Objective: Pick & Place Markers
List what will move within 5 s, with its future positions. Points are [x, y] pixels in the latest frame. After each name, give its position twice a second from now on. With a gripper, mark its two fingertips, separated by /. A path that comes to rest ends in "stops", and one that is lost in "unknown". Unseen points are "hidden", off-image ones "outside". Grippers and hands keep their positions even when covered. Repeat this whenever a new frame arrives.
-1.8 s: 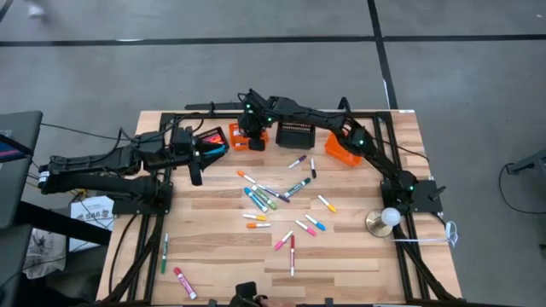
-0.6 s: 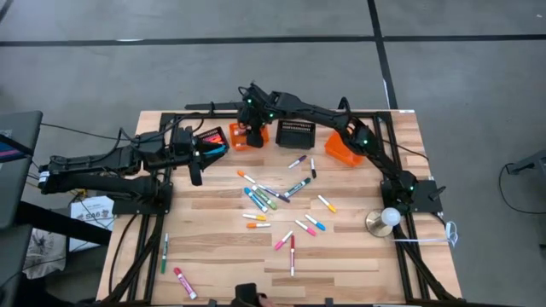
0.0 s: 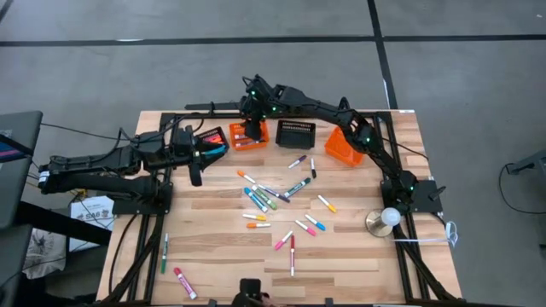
robot's left gripper: [223, 145]/[225, 154] [224, 150]/[225, 158] [229, 163]/[230, 172] [241, 174]/[242, 182] [252, 188]/[252, 196] [257, 198]/[255, 207] stops
robot's right gripper: [241, 127]/[242, 120] [251, 158]/[251, 152] [262, 164]/[260, 157] [281, 157]/[282, 149] [306, 156]/[309, 150] stops

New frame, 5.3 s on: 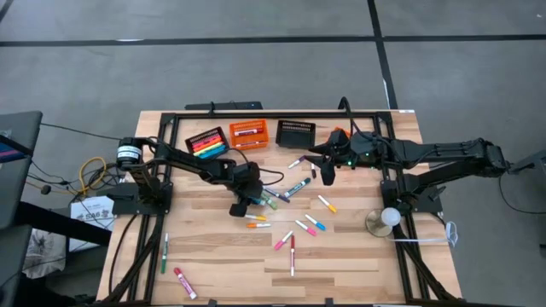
thick blue dry-erase marker: [253, 200] [246, 190] [240, 184] [245, 177] [255, 152] [251, 141] stops
robot's left gripper: [257, 202]/[255, 207] [252, 201]/[250, 204] [239, 182]/[236, 184] [254, 175]/[252, 178] [262, 149]/[262, 153] [259, 126]/[259, 129] [257, 134]/[257, 138] [257, 134]/[258, 140] [266, 136]/[266, 145] [265, 185]/[261, 196] [265, 197]/[261, 208]

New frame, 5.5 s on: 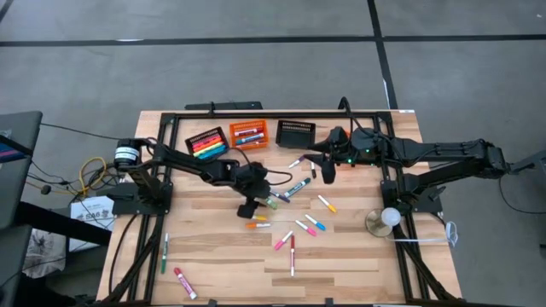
thick light green dry-erase marker: [264, 197] [264, 197] [264, 198] [262, 199] [258, 198] [257, 190] [258, 177] [259, 164] [256, 151] [252, 137] [251, 134]
robot's left gripper: [270, 197]/[266, 207] [269, 198]/[265, 208] [268, 196]/[264, 206] [267, 198]/[264, 206] [261, 203]/[260, 207] [259, 184]/[258, 188] [254, 185]/[252, 187] [265, 165]/[264, 168] [253, 138]/[254, 141] stops

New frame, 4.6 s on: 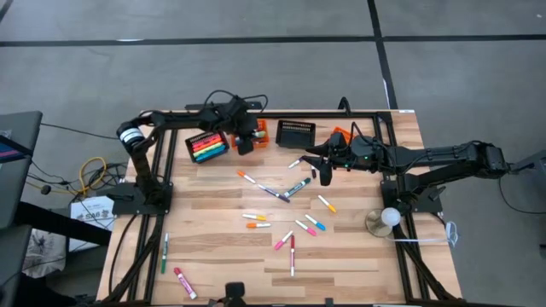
robot's left gripper: [256, 135]/[256, 138] [255, 135]/[256, 139] [255, 133]/[256, 139] [267, 139]/[267, 147] [272, 172]/[271, 180] [261, 183]/[261, 189] [250, 176]/[250, 182] stops
robot's right gripper: [302, 156]/[305, 150] [302, 156]/[305, 150] [302, 156]/[305, 150] [302, 157]/[305, 150] [302, 157]/[305, 150] [303, 166]/[305, 159] [298, 180]/[299, 172] [308, 187]/[304, 176] [305, 187]/[301, 176] [305, 190]/[301, 181] [305, 185]/[304, 183]

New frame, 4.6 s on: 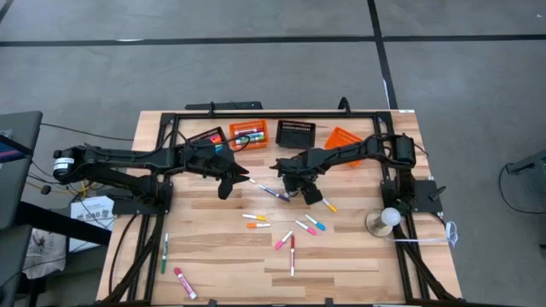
thick dark green dry-erase marker: [297, 188] [293, 178] [286, 168] [267, 160] [255, 154] [254, 152] [253, 150] [252, 149] [251, 149] [250, 149] [251, 144]
robot's left gripper: [249, 174]/[250, 179] [249, 173]/[250, 178] [249, 173]/[250, 178] [256, 155]/[256, 162] [257, 158]/[257, 167] [257, 151]/[257, 160] [256, 145]/[256, 155] [256, 146]/[256, 154] [256, 147]/[256, 152] [256, 149]/[256, 153] [251, 143]/[251, 146]
robot's right gripper: [305, 189]/[302, 182] [304, 182]/[303, 181] [290, 173]/[290, 171] [264, 168]/[263, 166] [263, 159]/[262, 158] [260, 161]/[260, 160] [259, 161]/[259, 160] [257, 159]/[256, 157] [256, 159]/[255, 158] [256, 160]/[256, 156] [278, 154]/[276, 143]

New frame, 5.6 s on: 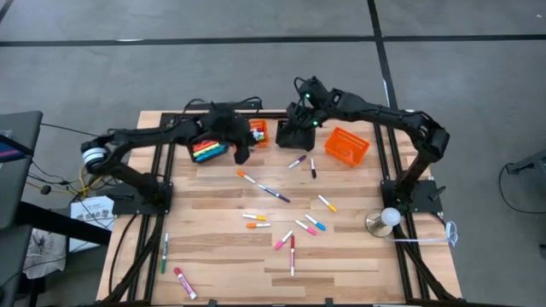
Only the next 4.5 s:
robot's left gripper: [258, 139]/[259, 142] [252, 124]/[252, 128] [251, 131]/[251, 134] [250, 132]/[251, 136] [252, 130]/[253, 137] [252, 121]/[253, 128] [249, 119]/[250, 127] [244, 140]/[244, 149] [233, 153]/[231, 162] [228, 174]/[227, 182]
robot's right gripper: [280, 147]/[278, 137] [300, 129]/[301, 118] [312, 127]/[314, 115] stops

